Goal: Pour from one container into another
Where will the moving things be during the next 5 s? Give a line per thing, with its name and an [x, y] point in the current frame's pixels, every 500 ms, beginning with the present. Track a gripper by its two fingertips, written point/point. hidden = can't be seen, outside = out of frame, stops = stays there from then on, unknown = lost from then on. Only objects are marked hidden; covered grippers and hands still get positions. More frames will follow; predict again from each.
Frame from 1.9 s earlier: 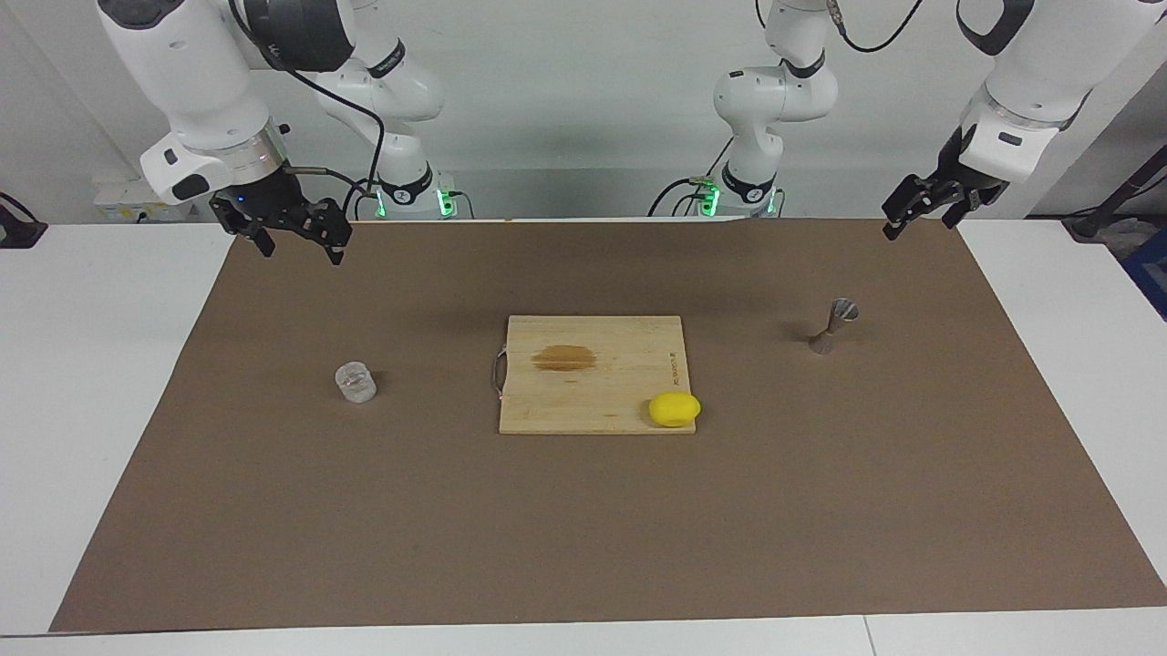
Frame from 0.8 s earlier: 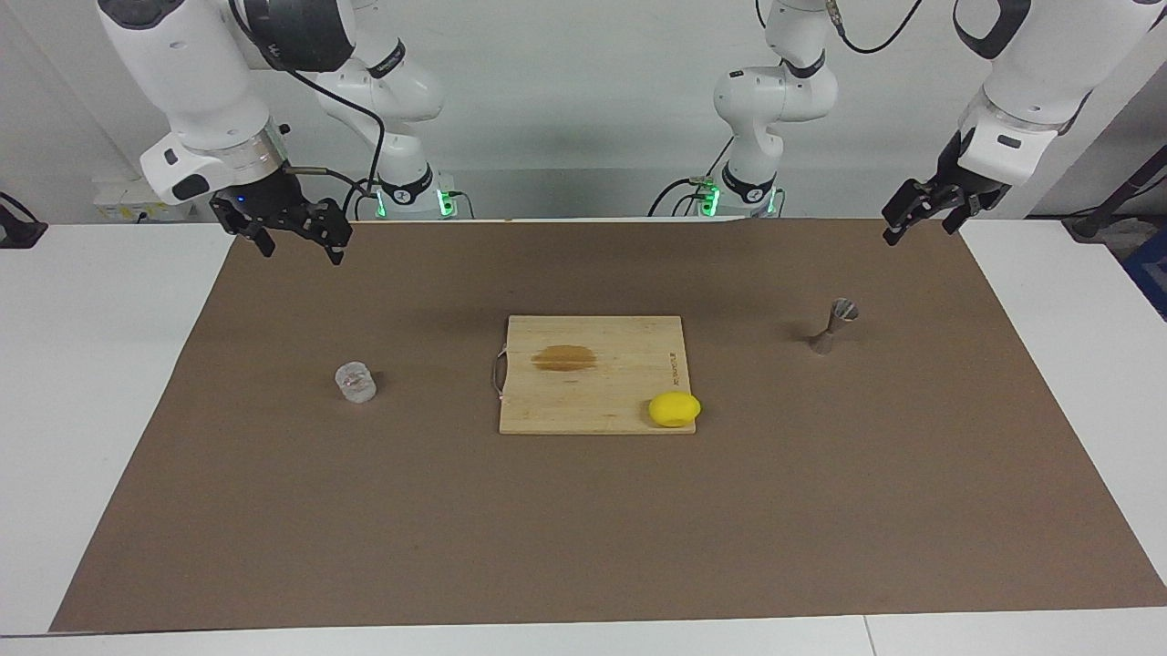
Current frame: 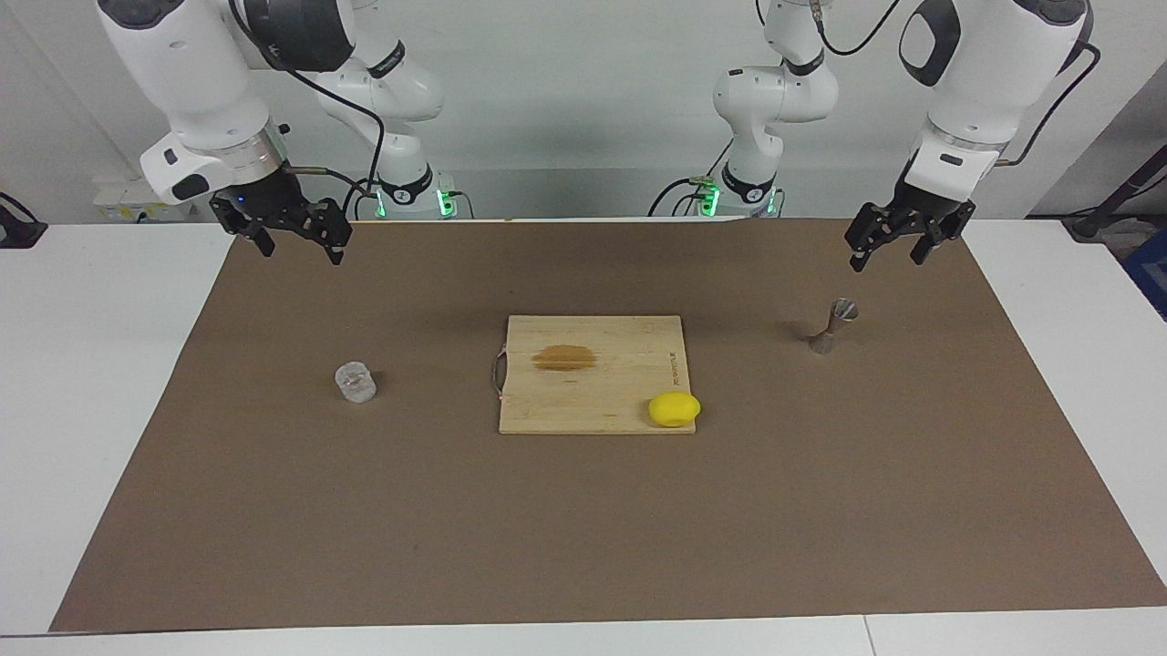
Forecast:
robot's left gripper: [861, 266]/[917, 259] [865, 267]/[920, 260] [845, 267]/[903, 262] [906, 265]/[960, 271] [938, 244]/[984, 266] [945, 251]/[980, 287] [925, 275]/[949, 317] [902, 282]/[923, 326] [879, 289]/[897, 332] [865, 289]/[881, 331] [853, 291]/[868, 333]

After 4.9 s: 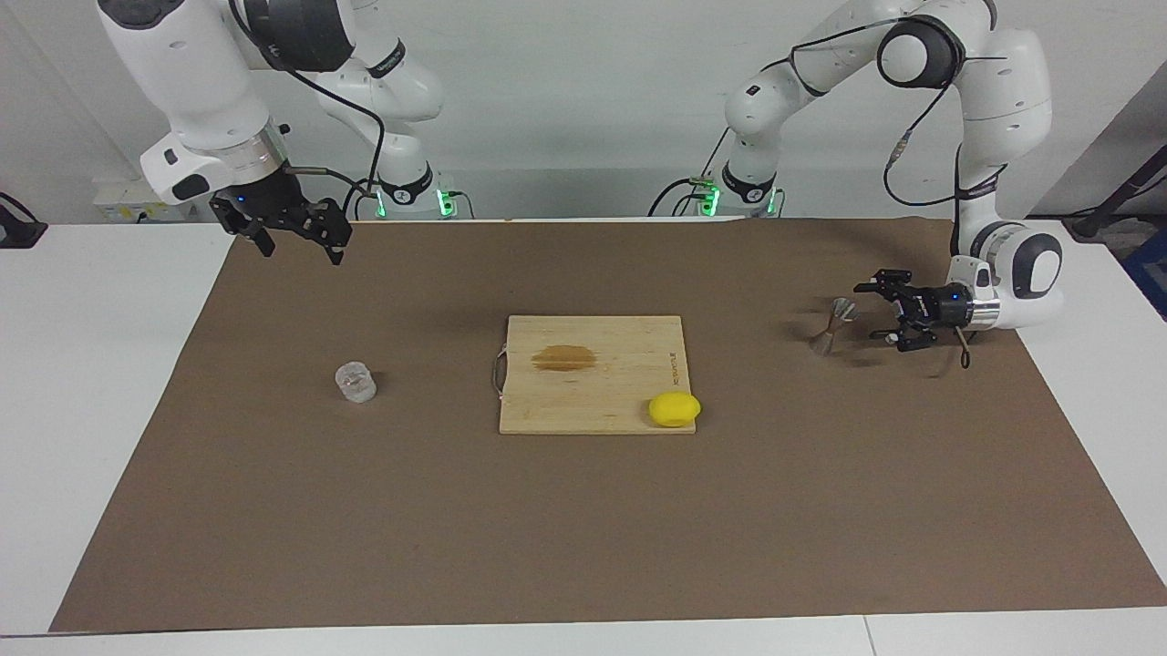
metal jigger: [833, 326] [833, 326] [833, 326] [833, 326] [832, 327] [831, 328] [823, 331] [785, 333] [716, 331] [654, 328] [593, 330]
robot's left gripper: [858, 290]/[874, 333] [841, 290]/[855, 332] [836, 293]/[849, 332] [835, 296]/[846, 329] [835, 303]/[843, 325] [832, 304]/[839, 326] [829, 305]/[837, 328] [795, 304]/[801, 327] [716, 301]/[721, 325] [650, 301]/[657, 326] [583, 306]/[593, 331]

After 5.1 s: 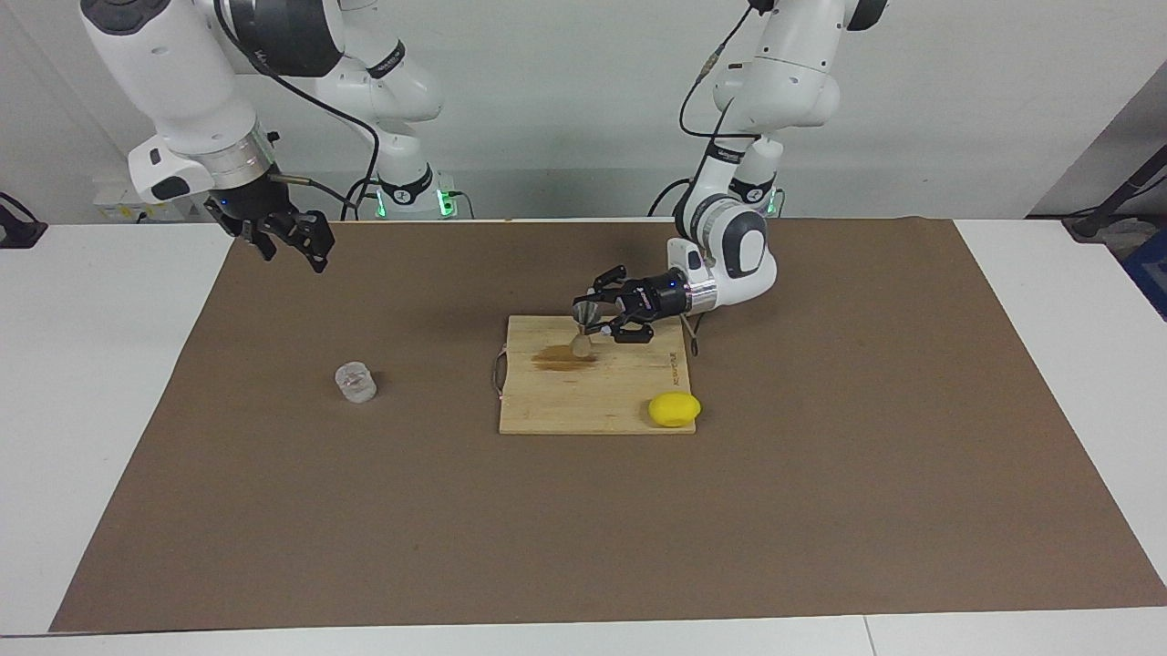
metal jigger: [583, 330] [569, 331] [564, 337] stops
small clear glass: [356, 381] [356, 381] [356, 381] [356, 381] [356, 381] [356, 381] [356, 381] [356, 381] [356, 383] [386, 375] [419, 368]
robot's left gripper: [575, 306]/[585, 331] [557, 312]/[570, 335] [551, 317]/[563, 339] [550, 317]/[561, 339] [550, 319]/[562, 340] [566, 312]/[588, 352] [615, 311]/[636, 349] [691, 304]/[707, 339] [768, 293]/[777, 327] [864, 271]/[875, 312] [886, 238]/[910, 284]
robot's right gripper: [272, 255]/[320, 266] [289, 290]/[314, 310] [297, 335]/[304, 376] [306, 357]/[299, 403] [328, 361]/[320, 405] [350, 362]/[334, 404] [359, 366]/[339, 404] [372, 371]/[353, 408] [371, 378]/[358, 403] [380, 376]/[369, 399] [434, 365]/[427, 389]

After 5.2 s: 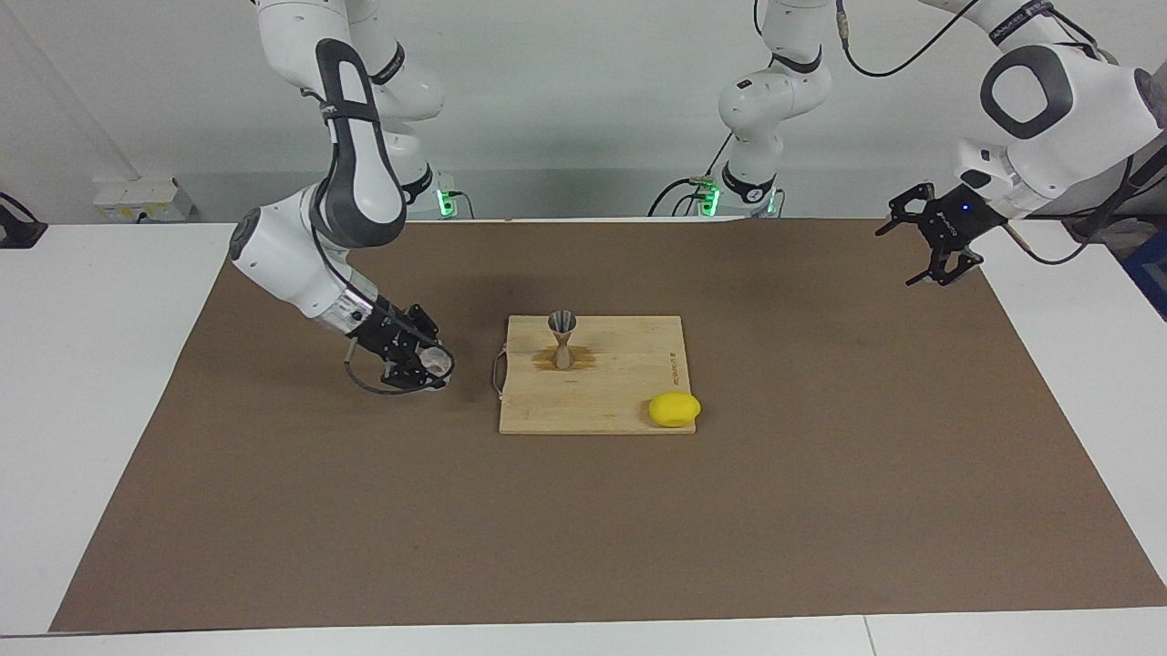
small clear glass: [434, 364] [472, 354] [518, 334] [527, 319] [525, 321] [526, 321] [531, 320] [531, 317] [532, 317] [530, 320] [522, 326]
robot's left gripper: [880, 234]/[914, 277] [886, 222]/[938, 253] [875, 214]/[931, 227] [886, 228]/[940, 227] [896, 232]/[948, 228] [907, 245]/[962, 239] [891, 249]/[945, 243] [900, 243]/[953, 236] stops
robot's right gripper: [455, 360]/[449, 384] [499, 347]/[495, 372] [524, 334]/[521, 358] [528, 319]/[526, 343] [536, 315]/[536, 337] [538, 315]/[539, 336] [542, 312]/[546, 331] [539, 313]/[541, 333] [543, 313]/[541, 334] [548, 315]/[543, 337] [515, 335]/[504, 359]

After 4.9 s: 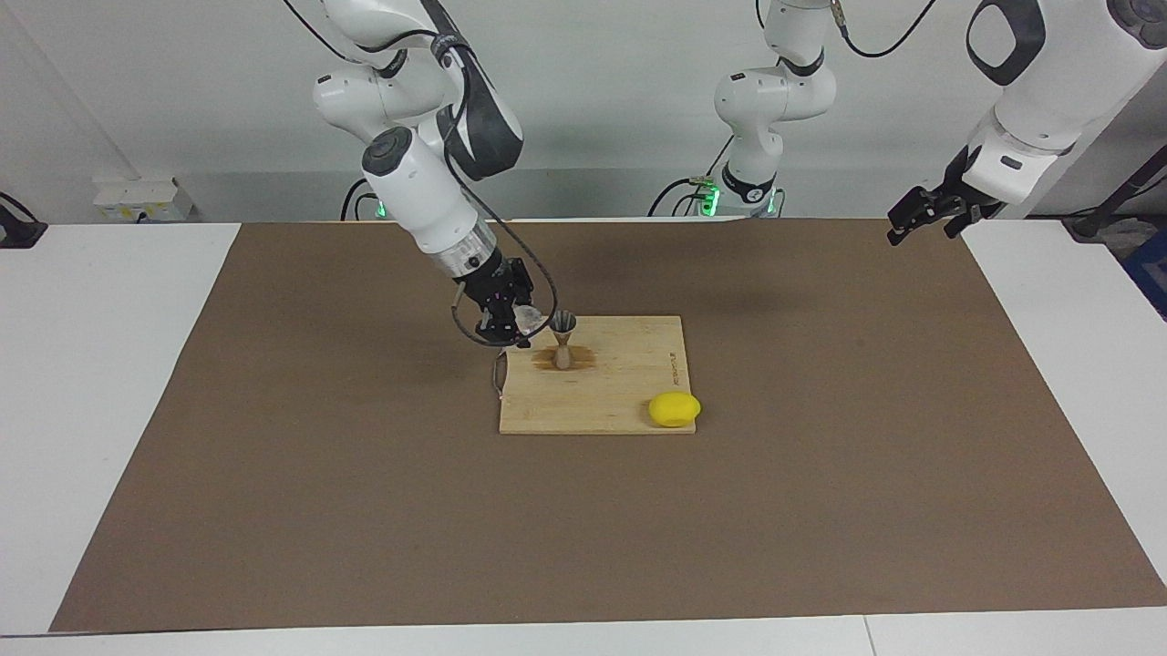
small clear glass: [529, 323] [476, 347] [402, 376] [370, 381] stops
robot's right gripper: [522, 330]/[512, 354] [476, 360]/[462, 383] [418, 379]/[400, 400] [384, 383]/[364, 402] [389, 377]/[365, 401] [393, 367]/[359, 401] [393, 365]/[361, 400] [380, 360]/[356, 396] [347, 354]/[332, 390] [322, 342]/[328, 378] [312, 329]/[348, 348]

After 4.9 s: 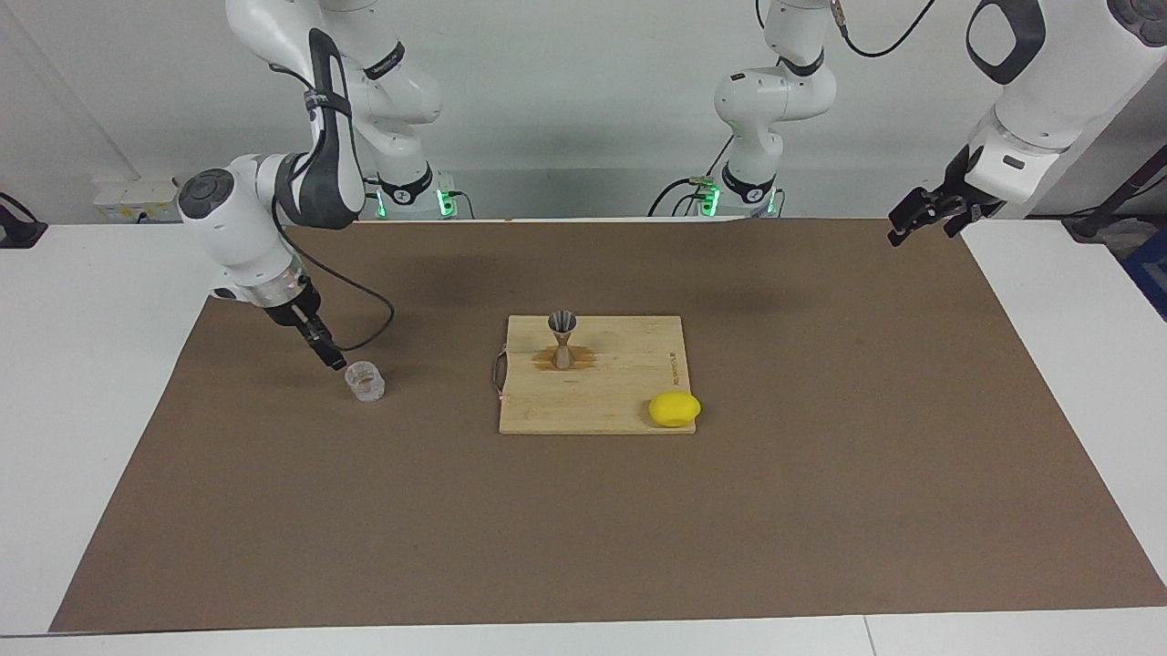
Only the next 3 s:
robot's right gripper: [315, 330]/[348, 353] [281, 308]/[332, 321] [269, 270]/[330, 281] [257, 255]/[321, 266] [259, 251]/[323, 261] stops

